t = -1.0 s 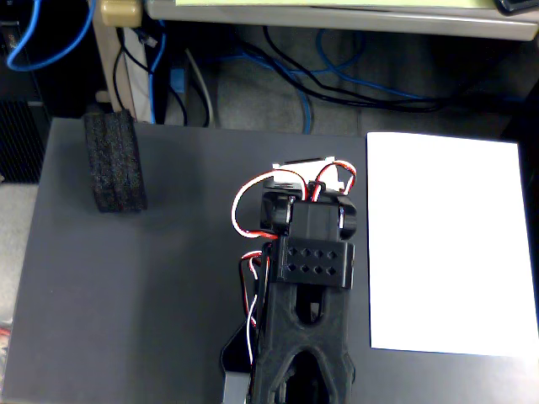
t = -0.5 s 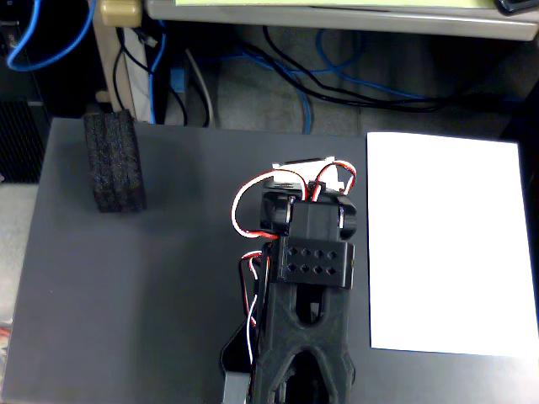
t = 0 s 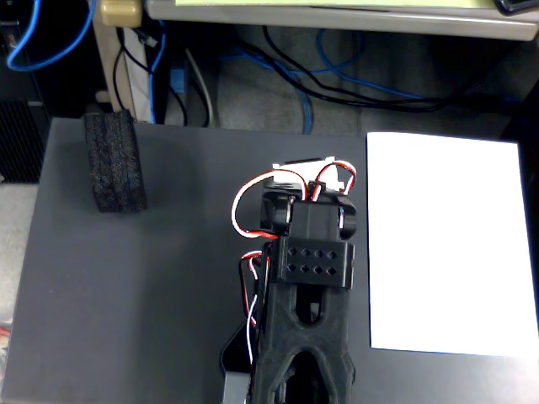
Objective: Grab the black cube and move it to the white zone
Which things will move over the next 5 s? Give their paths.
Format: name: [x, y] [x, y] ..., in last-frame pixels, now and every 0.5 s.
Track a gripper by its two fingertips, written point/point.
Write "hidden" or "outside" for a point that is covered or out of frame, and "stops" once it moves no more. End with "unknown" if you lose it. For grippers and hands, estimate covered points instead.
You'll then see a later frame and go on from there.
black foam block: [115, 162] [115, 162] [115, 162] [121, 165] [127, 168] [132, 172] [120, 90] [319, 86] [463, 144] [475, 182] [464, 197]
white robot gripper: [305, 212]/[304, 200] [303, 29]/[301, 15] [140, 118]/[87, 99] [130, 145]/[112, 123] [120, 172]/[138, 146] [110, 199]/[163, 170] [91, 104]/[147, 77] [335, 117]/[334, 61] [427, 181]/[440, 131] [439, 215]/[454, 168] [438, 224]/[452, 174]

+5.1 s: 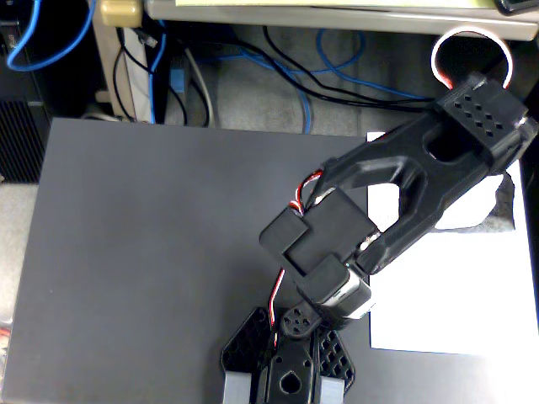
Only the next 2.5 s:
black foam block: [462, 200] [430, 209] stops
white robot gripper: [438, 226]/[451, 175] [449, 212]/[449, 143] [379, 94]/[387, 65] [318, 128]/[318, 110] [313, 189]/[313, 174] [318, 219]/[319, 206]

